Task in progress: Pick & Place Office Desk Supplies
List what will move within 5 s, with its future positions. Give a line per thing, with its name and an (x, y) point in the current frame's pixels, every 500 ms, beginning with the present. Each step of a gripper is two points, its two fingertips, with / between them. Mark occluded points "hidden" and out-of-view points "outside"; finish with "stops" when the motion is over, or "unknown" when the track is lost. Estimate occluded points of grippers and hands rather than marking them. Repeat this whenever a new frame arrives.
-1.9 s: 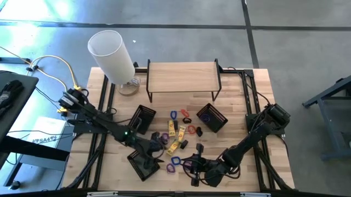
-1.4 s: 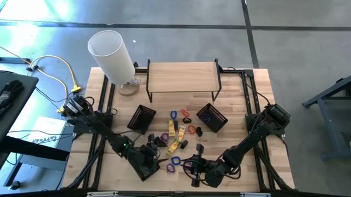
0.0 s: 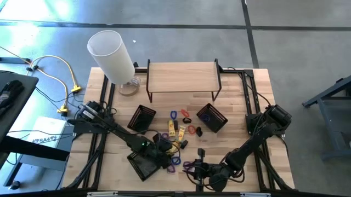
yellow rectangular eraser pack: (173, 147) (173, 147) (173, 147) (172, 149) (157, 165) (149, 167) (146, 161) hidden hidden hidden hidden
robot's left gripper: (171, 145)/(174, 154) (169, 144)/(173, 153) (169, 146)/(170, 151) (170, 149)/(171, 154) (158, 163)/(156, 168) (144, 163)/(142, 168) (142, 156)/(141, 161) (143, 154)/(141, 161) (146, 158)/(144, 165) (150, 162)/(148, 169) (151, 163)/(149, 170)
robot's right gripper: (183, 170)/(183, 167) (183, 170)/(183, 167) (183, 170)/(183, 167) (183, 170)/(183, 167) (183, 170)/(183, 167) (182, 169)/(183, 166) (181, 167)/(181, 163) (180, 165)/(180, 162) (181, 174)/(181, 171) (189, 176)/(188, 173) (188, 174)/(188, 171)

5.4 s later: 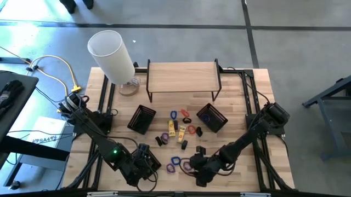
purple hair tie: (187, 165) (187, 165) (187, 165) (189, 163) (201, 150) (213, 134) hidden hidden hidden hidden (210, 120)
robot's left gripper: (151, 163)/(149, 170) (152, 163)/(150, 170) (153, 163)/(150, 171) (155, 164)/(153, 172) (162, 156)/(160, 163) (171, 140)/(170, 147) (168, 142)/(166, 149) (162, 152)/(160, 159) (163, 152)/(161, 160) (165, 150)/(163, 157) (155, 164)/(151, 171)
robot's right gripper: (189, 174)/(190, 165) (189, 174)/(188, 165) (189, 173)/(188, 165) (189, 170)/(189, 165) (199, 162)/(199, 162) (214, 134)/(214, 134) (217, 120)/(217, 120) (215, 121)/(218, 119) (211, 116)/(217, 110) (197, 157)/(198, 148) (181, 154)/(183, 146)

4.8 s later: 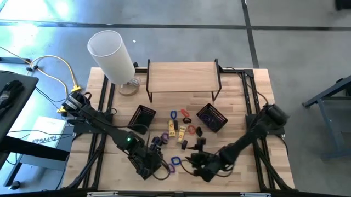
small black clip: (184, 145) (184, 145) (184, 145) hidden hidden (177, 160) (176, 164) stops
robot's left gripper: (161, 159)/(158, 165) (150, 169)/(147, 176) (153, 168)/(149, 175) (154, 168)/(150, 175) (154, 169)/(150, 176) (158, 164)/(155, 171) (171, 160)/(169, 167) (179, 159)/(177, 167) (178, 162)/(176, 169) (179, 162)/(178, 167) (179, 164)/(178, 166)
robot's right gripper: (185, 156)/(186, 148) (181, 152)/(184, 144) (184, 148)/(187, 141) (183, 148)/(185, 141) (184, 147)/(184, 147) (182, 153)/(182, 153) (179, 169)/(179, 169) stops

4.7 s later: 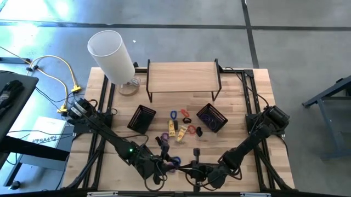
robot's left gripper: (179, 163)/(178, 167) (178, 165)/(178, 165) (171, 164)/(171, 164) (144, 139)/(144, 139) (138, 126)/(138, 126) (139, 122)/(140, 123) (138, 120)/(140, 124) (138, 116)/(140, 120) (143, 120)/(144, 125) (160, 136)/(159, 142) (164, 132)/(163, 138)
robot's right gripper: (179, 168)/(179, 168) (178, 169)/(178, 168) (178, 176)/(179, 165) stops

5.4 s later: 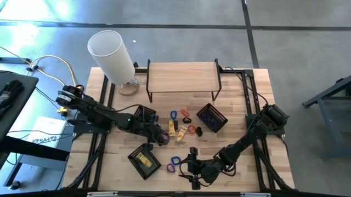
robot's left gripper: (163, 132)/(162, 137) (164, 129)/(163, 137) (166, 130)/(165, 138) (167, 128)/(166, 136) (167, 128)/(167, 133) (167, 130)/(167, 131) (167, 130)/(167, 131) (168, 131)/(168, 136) stops

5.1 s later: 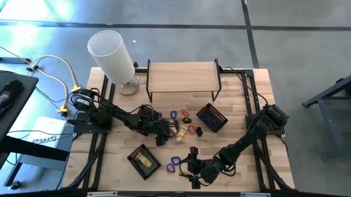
purple hair tie: (170, 133) (170, 133) (170, 133) (170, 135) (170, 137) (169, 144) (168, 149) (170, 149) (172, 148) (184, 142) (195, 135)
robot's left gripper: (168, 129)/(169, 134) (168, 129)/(169, 133) (169, 131)/(169, 131) (168, 132)/(168, 132) (169, 132)/(169, 132) (166, 143)/(166, 143) (166, 145)/(166, 145) (167, 147)/(167, 147) (167, 150)/(167, 151) (168, 148)/(167, 155) (168, 148)/(167, 155)
robot's right gripper: (179, 174)/(179, 163) (179, 174)/(179, 163) (179, 174)/(179, 163) (179, 174)/(179, 163) (179, 173)/(179, 162) (175, 155)/(179, 146) (169, 155)/(173, 146) (168, 153)/(171, 146) (169, 150)/(169, 149) (173, 150)/(173, 150) (195, 132)/(195, 132)

